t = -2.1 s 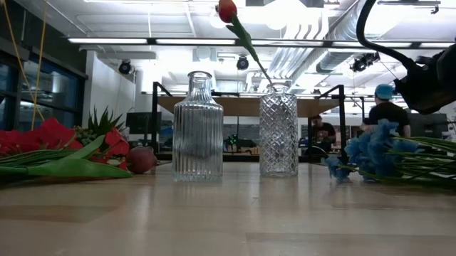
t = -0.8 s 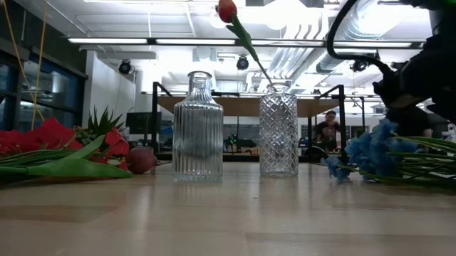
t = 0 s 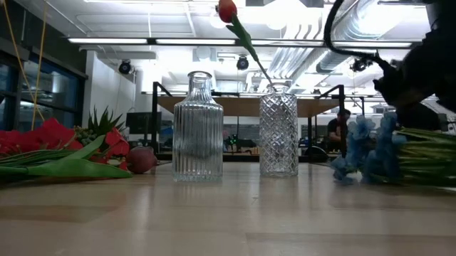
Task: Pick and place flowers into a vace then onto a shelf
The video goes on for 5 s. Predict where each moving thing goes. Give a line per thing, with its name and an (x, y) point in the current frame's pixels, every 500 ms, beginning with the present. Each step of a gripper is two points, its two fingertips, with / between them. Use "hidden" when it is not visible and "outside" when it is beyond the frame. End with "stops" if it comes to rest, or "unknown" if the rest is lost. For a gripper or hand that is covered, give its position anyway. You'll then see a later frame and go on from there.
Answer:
blue flower bunch: (405, 153) (400, 74) (378, 21) hidden hidden hidden hidden hidden hidden hidden hidden
robot's right gripper: outside outside (396, 32)/(396, 32) outside outside outside outside outside outside outside outside

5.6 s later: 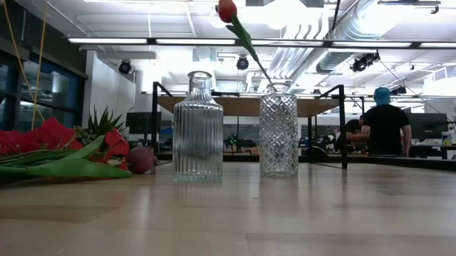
blue flower bunch: (337, 11) (343, 14) (339, 12) (324, 4) (309, 4) (315, 16) (309, 20) (303, 22) (300, 26) (296, 30) (292, 32)
robot's right gripper: outside outside outside outside outside outside outside (309, 1)/(309, 1) (301, 11)/(301, 11) (296, 17)/(296, 17) (289, 27)/(289, 27)

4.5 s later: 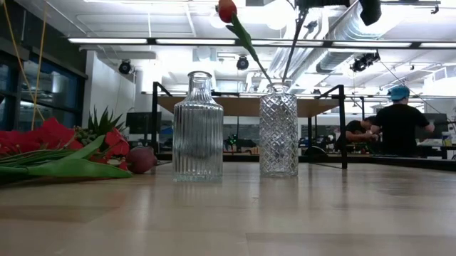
blue flower bunch: (296, 30) (292, 32) (288, 34) (285, 37) (281, 41) (278, 45) (275, 48) (273, 54) stops
robot's right gripper: (296, 17)/(296, 17) (289, 27)/(289, 27) (284, 28)/(284, 28) (277, 44)/(277, 45) (275, 49)/(275, 50) (272, 55)/(274, 57) (266, 52)/(275, 60) (258, 43)/(271, 54) (270, 48)/(285, 57) (301, 41)/(309, 54) outside/(368, 6)

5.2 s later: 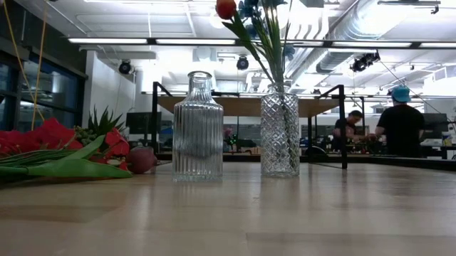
robot's left gripper: outside outside (22, 2)/outside outside outside outside outside outside outside outside outside

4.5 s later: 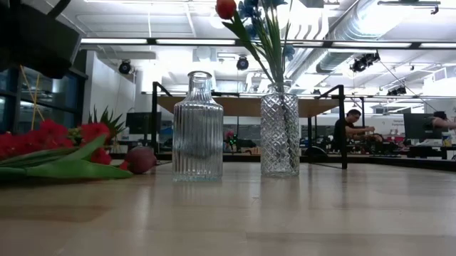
robot's left gripper: outside outside outside outside (2, 160)/(2, 148) (13, 162)/(15, 154) (7, 163)/(8, 153) outside outside (8, 177)/(10, 180) (8, 177)/(11, 179)

